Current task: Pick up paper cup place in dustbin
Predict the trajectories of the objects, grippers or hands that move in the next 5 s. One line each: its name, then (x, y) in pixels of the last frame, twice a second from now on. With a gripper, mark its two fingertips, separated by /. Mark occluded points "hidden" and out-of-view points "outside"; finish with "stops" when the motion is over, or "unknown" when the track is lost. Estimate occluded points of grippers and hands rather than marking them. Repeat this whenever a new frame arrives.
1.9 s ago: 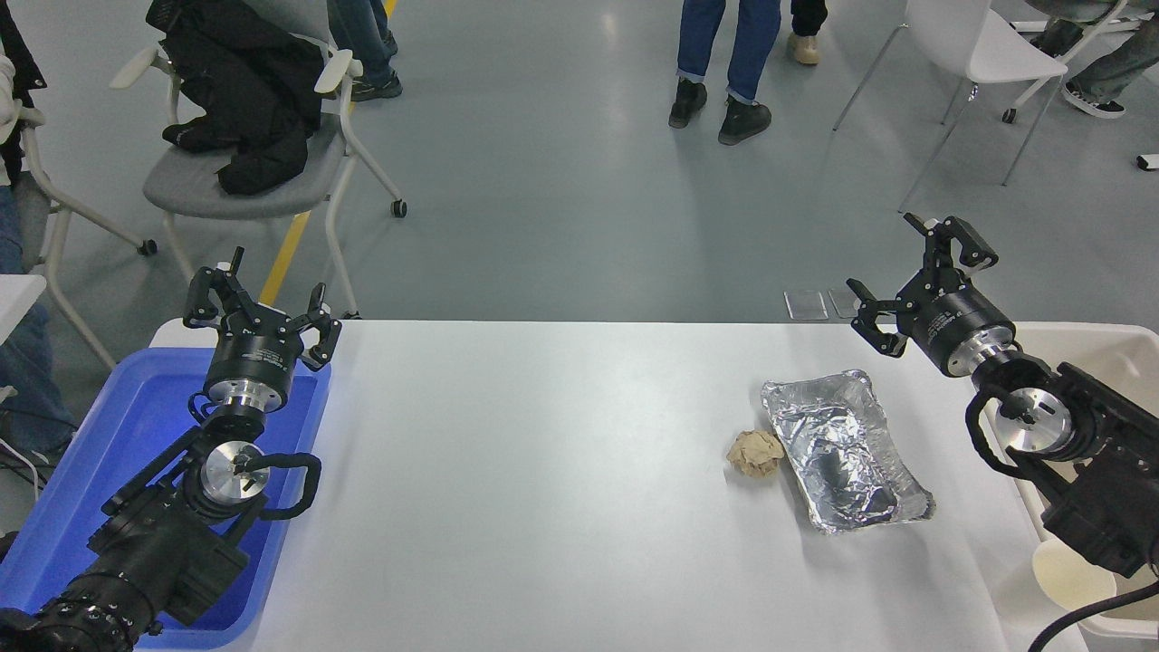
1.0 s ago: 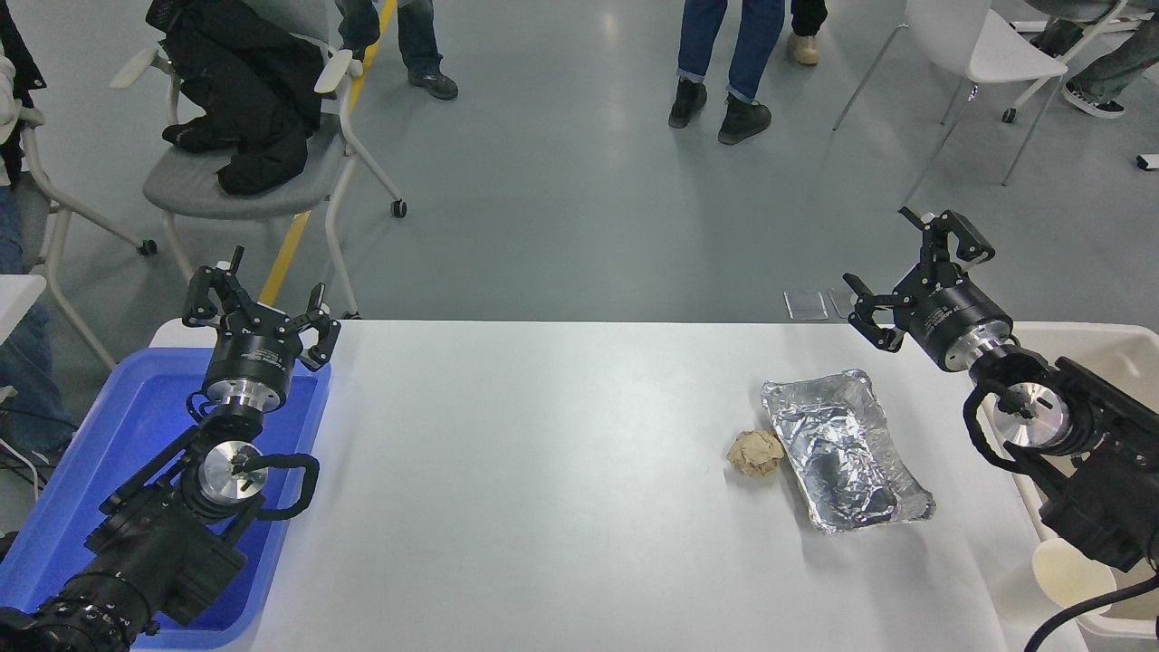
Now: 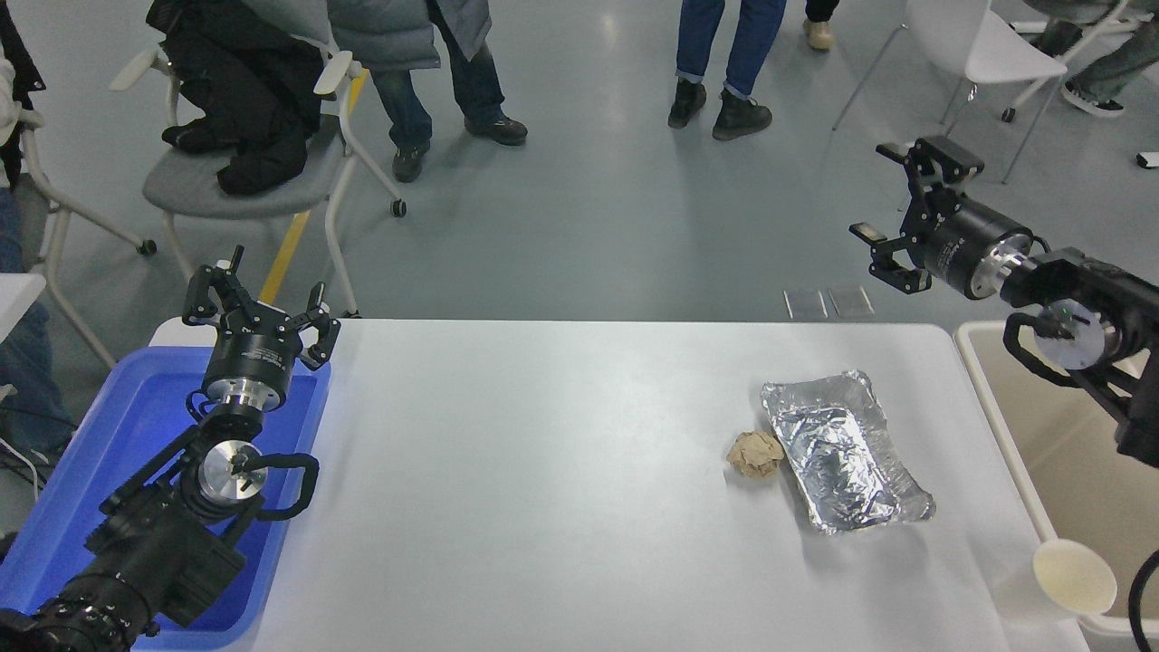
robot's right gripper: (875, 150)/(854, 224) (797, 175)/(830, 237) (763, 326)/(834, 338) (818, 422)/(904, 402) (839, 426)/(930, 404) (979, 442)/(1073, 419) (1117, 527)/outside (1115, 554)/outside (1104, 570)/outside (1099, 583)/(1141, 578) (1109, 591)/(1109, 591)

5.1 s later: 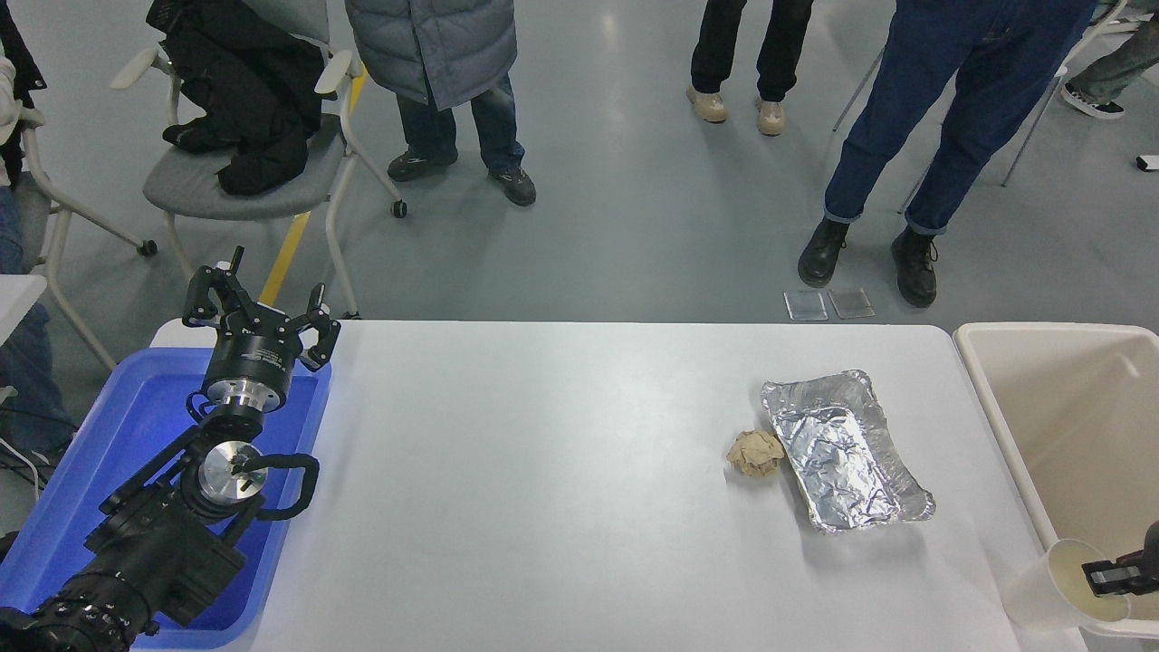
white paper cup: (1065, 585) (1059, 578) (1081, 494) (1094, 379) (1118, 329) (1142, 325) hidden hidden (1123, 411) (1102, 438) (1106, 439)
robot's right gripper: (1105, 592)/(1105, 592) (1097, 585)/(1097, 585) (1124, 506)/(1124, 506) (1152, 366)/(1152, 366) outside outside outside outside outside (1124, 448)/(1151, 452) (1106, 441)/outside

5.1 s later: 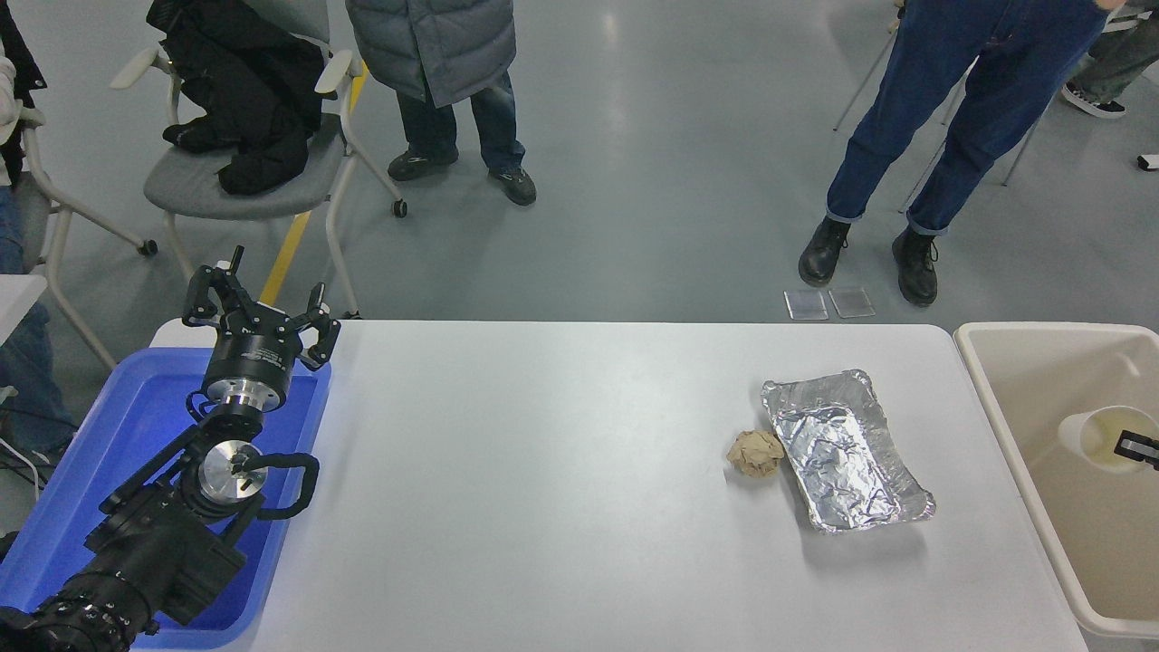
white paper cup: (1108, 438) (1102, 450) (1059, 503) hidden hidden hidden hidden hidden hidden hidden hidden
robot's right gripper: (1110, 439)/outside (1119, 436)/outside (1118, 437)/outside (1115, 437)/outside (1100, 413)/outside (1064, 360)/(1128, 401) (1035, 266)/(1076, 317) (982, 190)/(995, 255) (903, 157)/(905, 229) (818, 253)/(858, 303) (798, 343)/(867, 353)

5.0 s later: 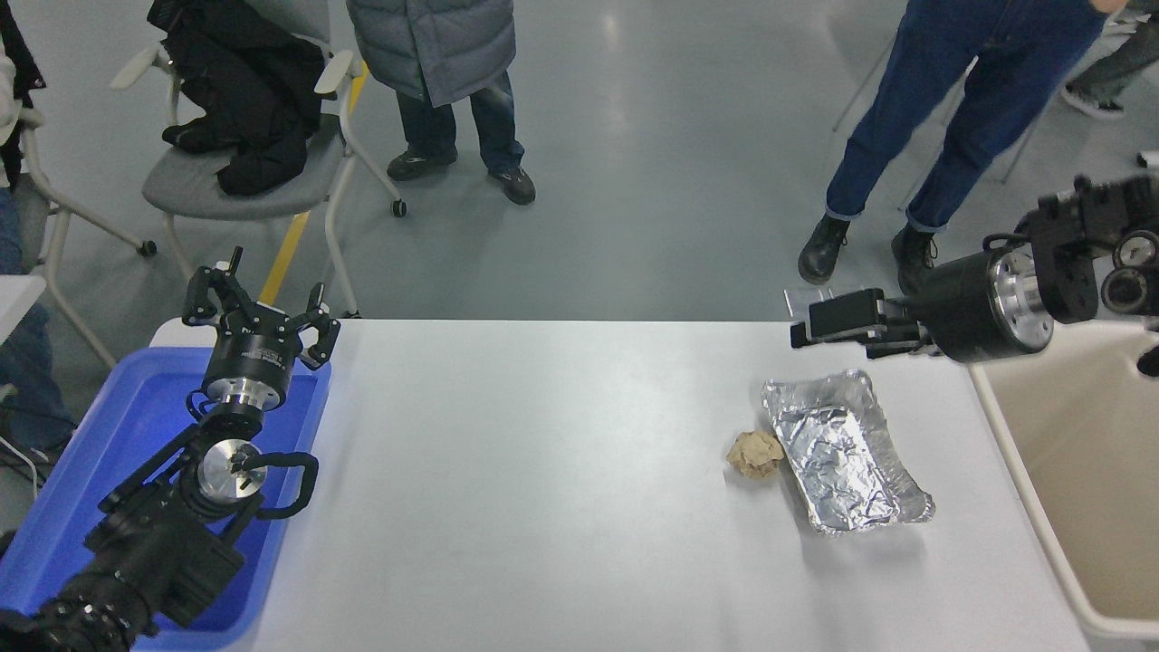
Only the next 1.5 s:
robot's right gripper: (798, 344)/(868, 354) (854, 411)/(943, 400) (929, 405)/(1038, 404) (887, 382)/(996, 390)

